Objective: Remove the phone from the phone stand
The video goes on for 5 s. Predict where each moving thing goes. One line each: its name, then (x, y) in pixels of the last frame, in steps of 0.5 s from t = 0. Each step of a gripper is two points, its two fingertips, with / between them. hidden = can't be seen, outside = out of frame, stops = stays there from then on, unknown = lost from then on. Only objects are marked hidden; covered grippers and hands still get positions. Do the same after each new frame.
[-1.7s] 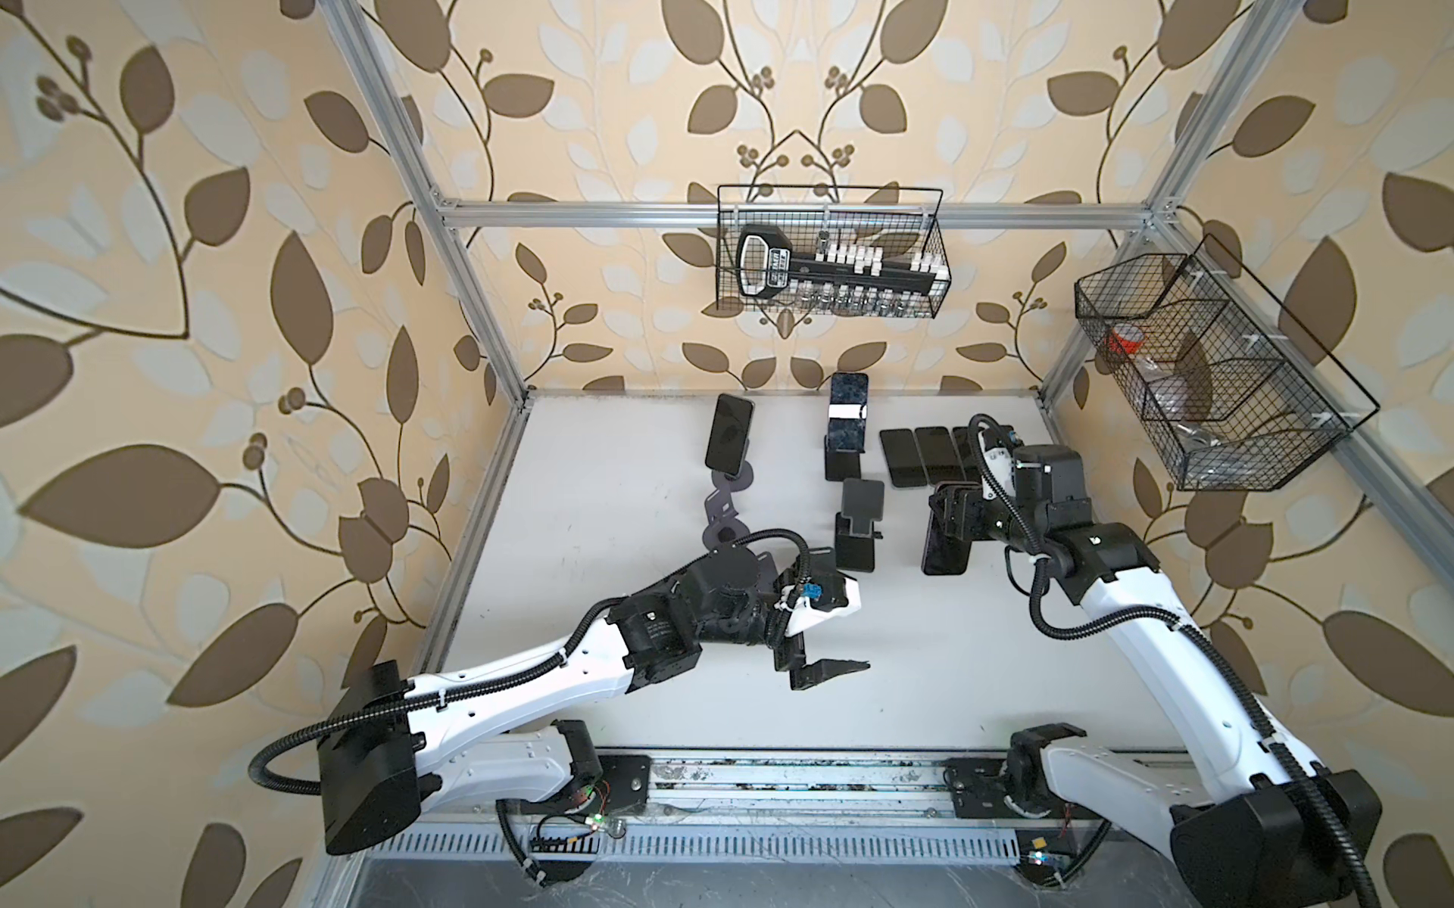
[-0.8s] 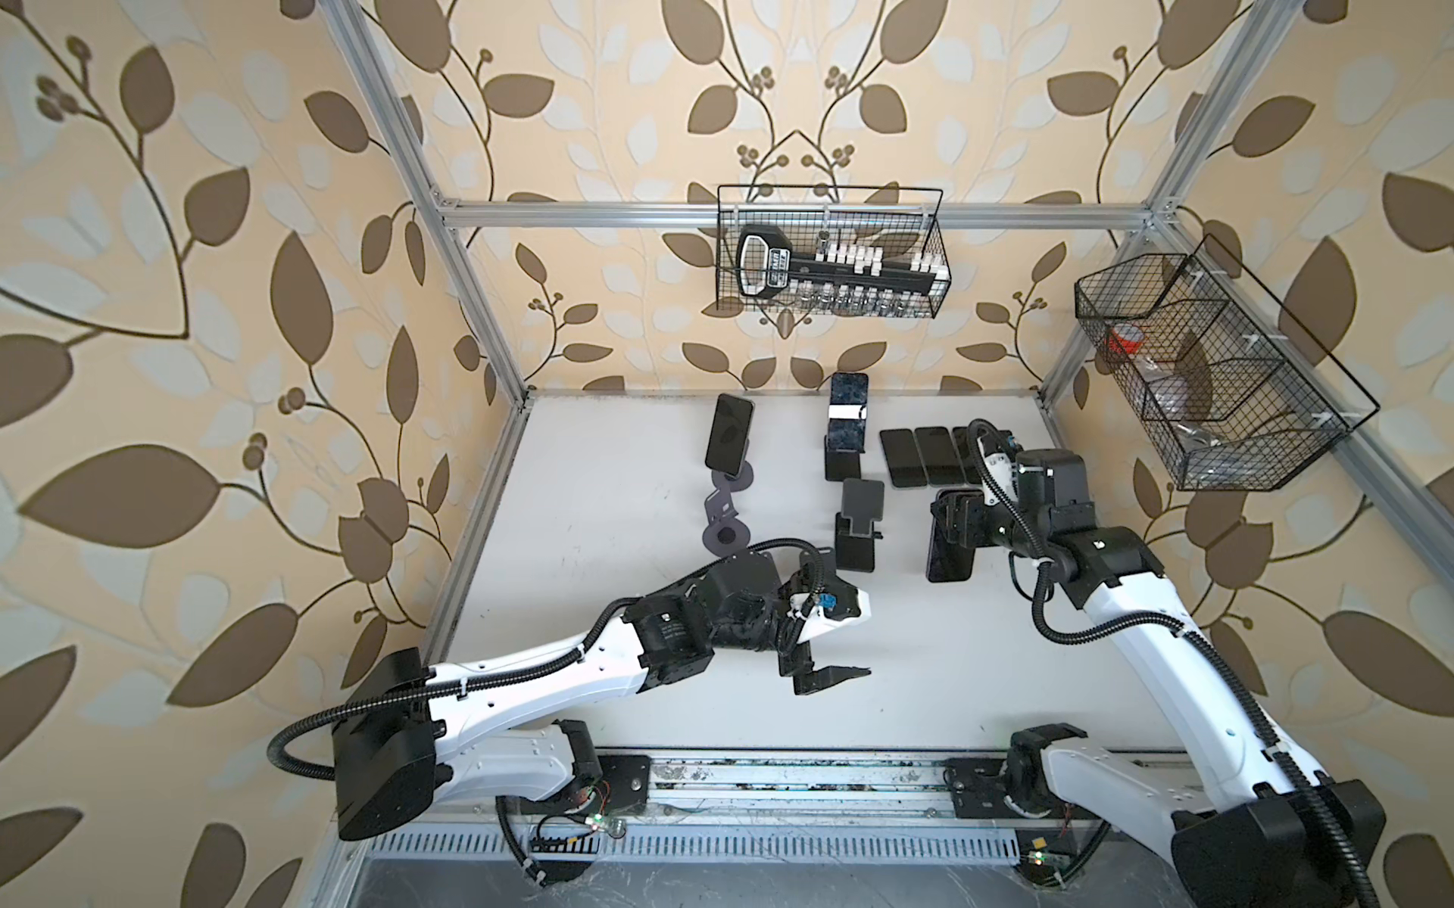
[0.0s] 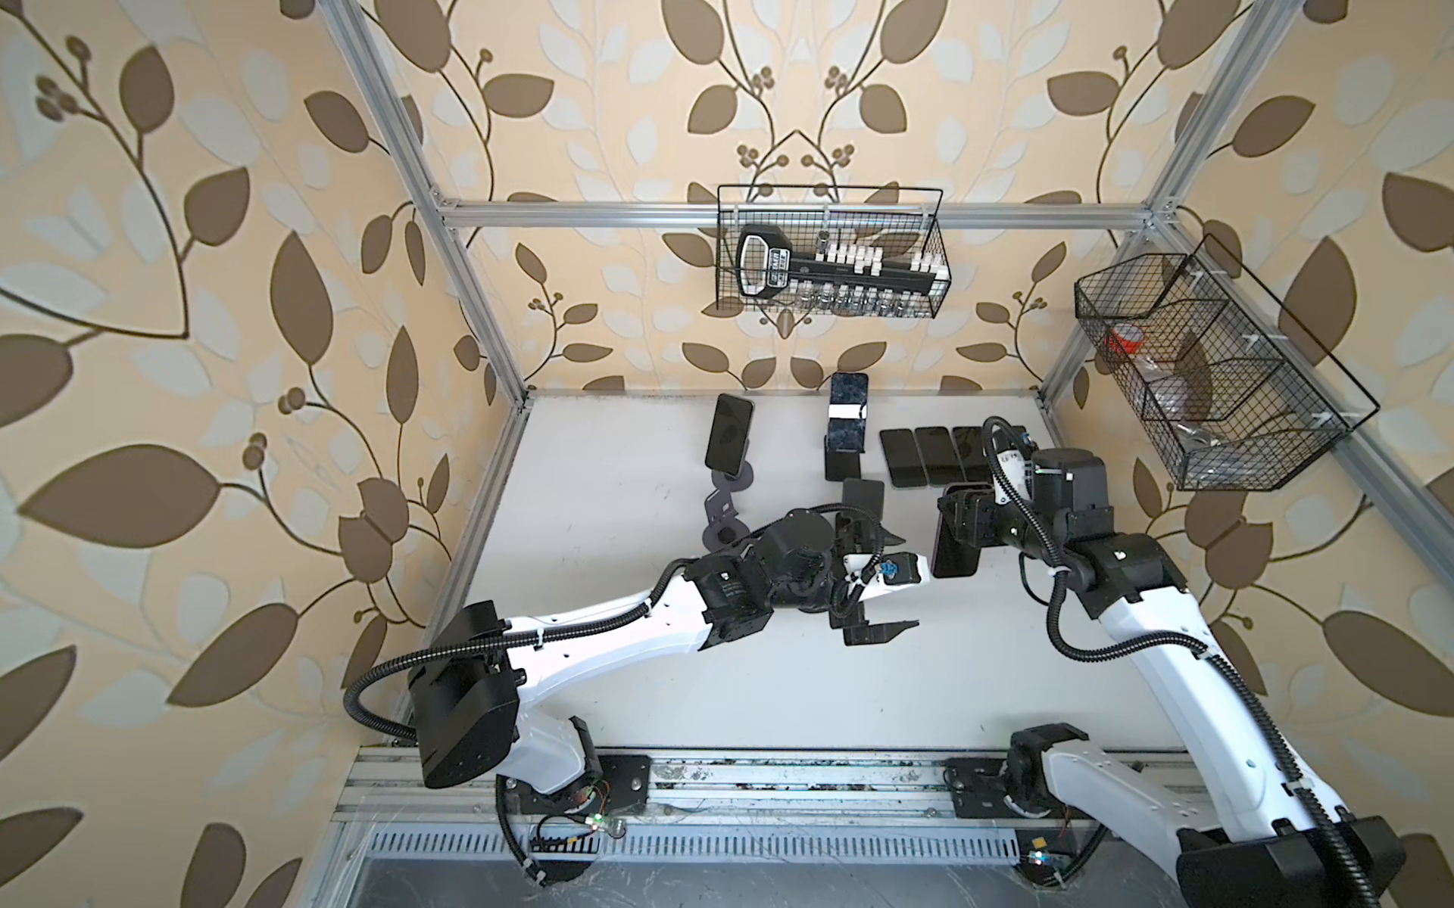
black phone: (959, 533) (965, 530) (968, 527) (959, 515) (950, 518) (933, 513) (926, 520) stops
robot's left gripper: (903, 545)/(915, 621) (884, 551)/(897, 626) (876, 535)/(894, 609) (814, 461)/(858, 518) (771, 426)/(826, 473) (796, 451)/(845, 504) (823, 471)/(866, 531) stops
robot's right gripper: (941, 503)/(983, 500) (950, 501)/(993, 498) (946, 497)/(989, 494) (936, 486)/(977, 483) (927, 489)/(967, 486) (909, 484)/(946, 483) (903, 494)/(939, 493) (904, 498)/(939, 498) (901, 503)/(935, 503) stops

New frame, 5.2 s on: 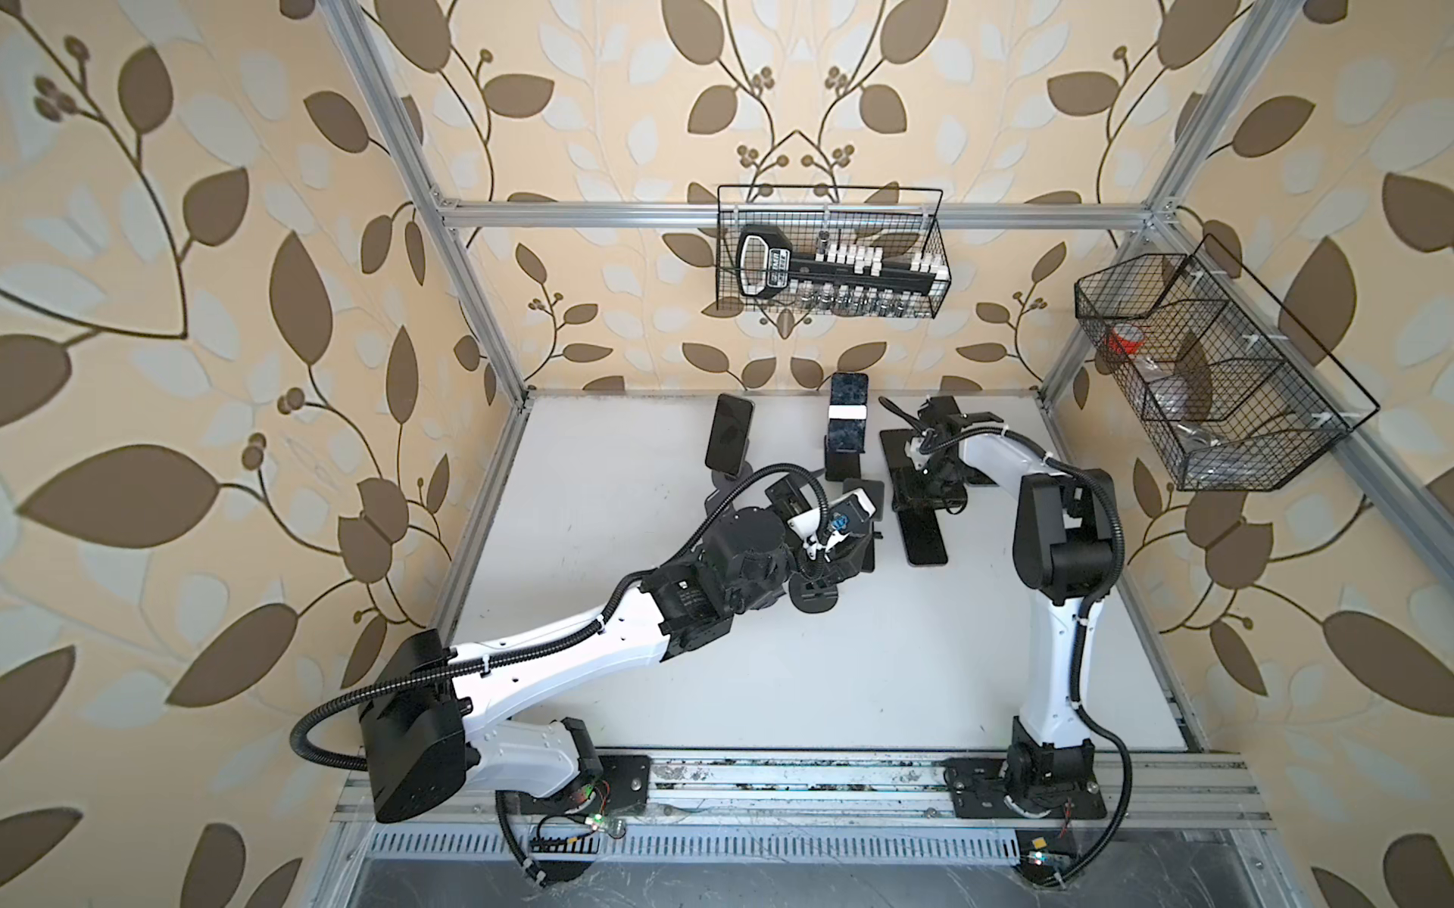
robot's left gripper: (825, 474)/(866, 535) (825, 473)/(865, 535) (826, 473)/(864, 535) (825, 473)/(864, 535) (825, 473)/(863, 535) (821, 471)/(860, 532) (810, 466)/(850, 524) (751, 454)/(804, 505) (691, 475)/(751, 519) (669, 485)/(731, 525) (646, 493)/(711, 531)
robot's right gripper: (896, 507)/(930, 508) (896, 507)/(930, 507) (896, 504)/(930, 505) (895, 506)/(932, 507) (897, 497)/(936, 499) (903, 474)/(943, 477) (906, 457)/(946, 461) (904, 448)/(945, 451) (870, 432)/(913, 429) (811, 419)/(856, 406) (757, 431)/(800, 413)

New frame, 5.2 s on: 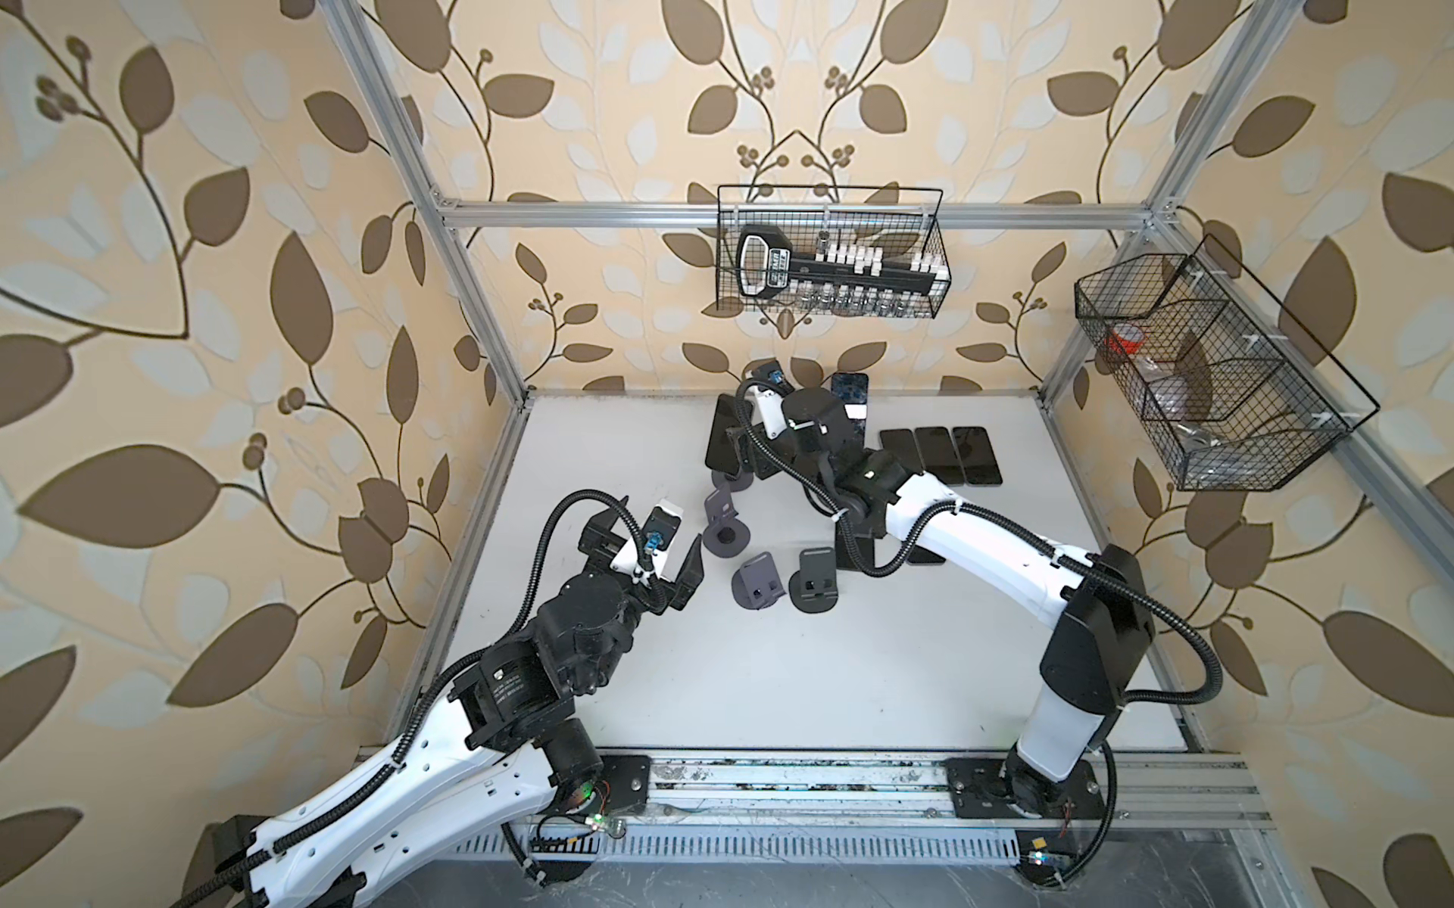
robot's left gripper: (631, 502)/(697, 537) (610, 525)/(678, 555) (601, 539)/(668, 568) (598, 546)/(664, 575) (597, 544)/(663, 573) (645, 544)/(702, 583) (671, 528)/(724, 568) (701, 533)/(749, 576) (714, 540)/(758, 585) stops
robot's right gripper: (730, 432)/(773, 412) (700, 437)/(754, 416) (690, 433)/(743, 414) (681, 428)/(735, 411) (695, 415)/(751, 409) (765, 393)/(818, 392) (816, 382)/(867, 387) (833, 373)/(886, 378) stops

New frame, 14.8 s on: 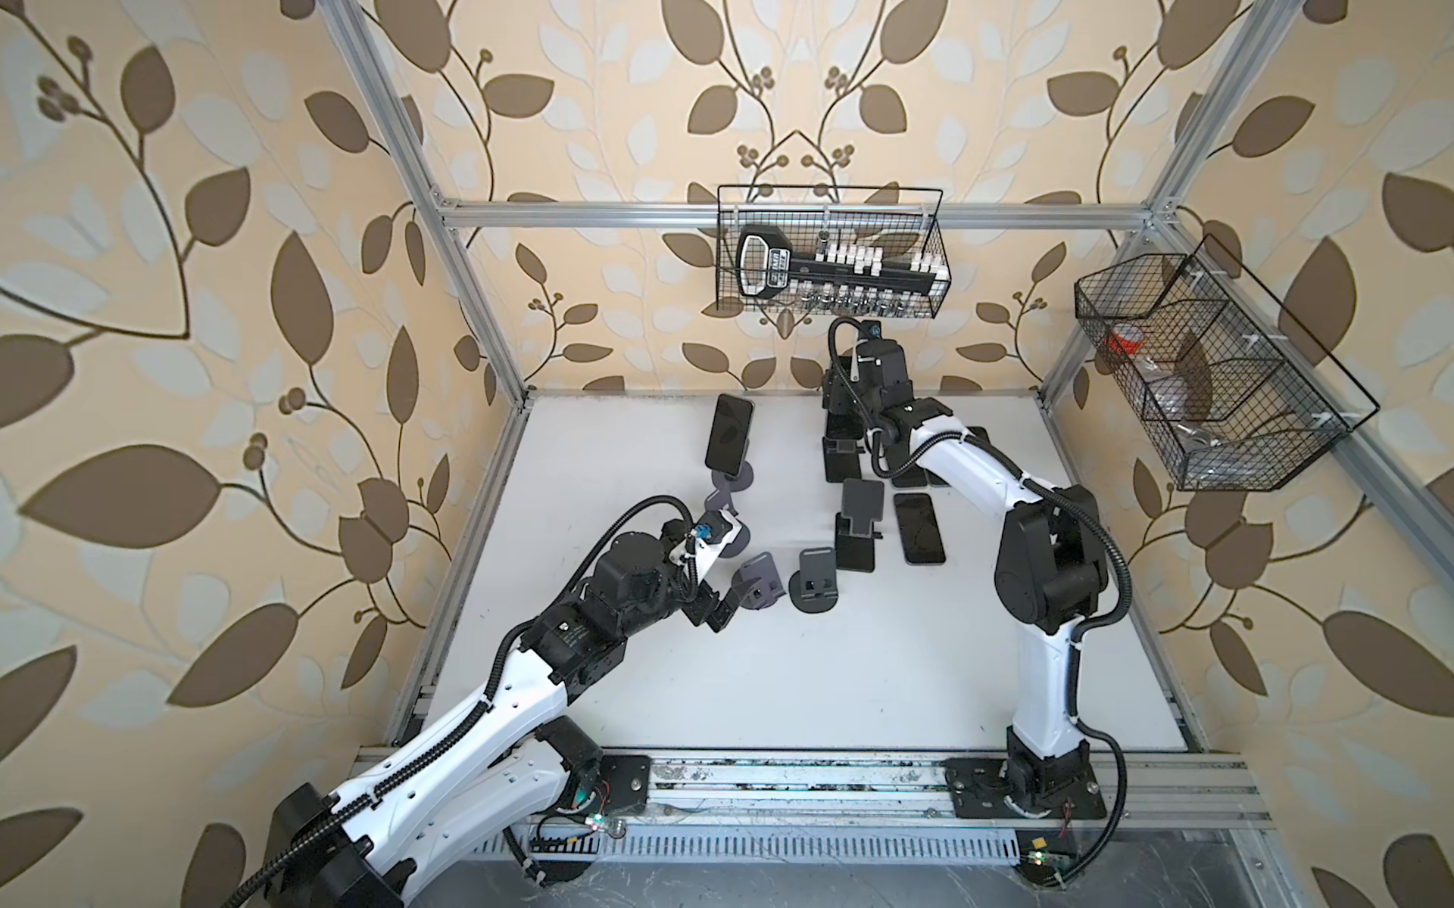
glossy dark phone: (845, 400) (847, 401) (849, 403) (857, 417) (877, 453) (898, 482) (916, 506) (941, 517) (968, 524) (976, 543) (977, 542)
robot's left gripper: (712, 530)/(756, 578) (709, 527)/(754, 574) (703, 517)/(751, 562) (699, 521)/(748, 563) (700, 522)/(749, 563) (711, 514)/(758, 553) (744, 515)/(788, 558) (766, 514)/(807, 558) (796, 522)/(832, 569) (799, 542)/(834, 589) (797, 543)/(830, 592)
robot's right gripper: (826, 378)/(864, 379) (825, 381)/(863, 382) (828, 378)/(867, 378) (828, 396)/(867, 395) (848, 435)/(885, 431) (864, 467)/(903, 460) (881, 489)/(920, 477) (909, 502)/(950, 494) (936, 502)/(978, 502) (950, 521)/(992, 523) (949, 526)/(989, 525)

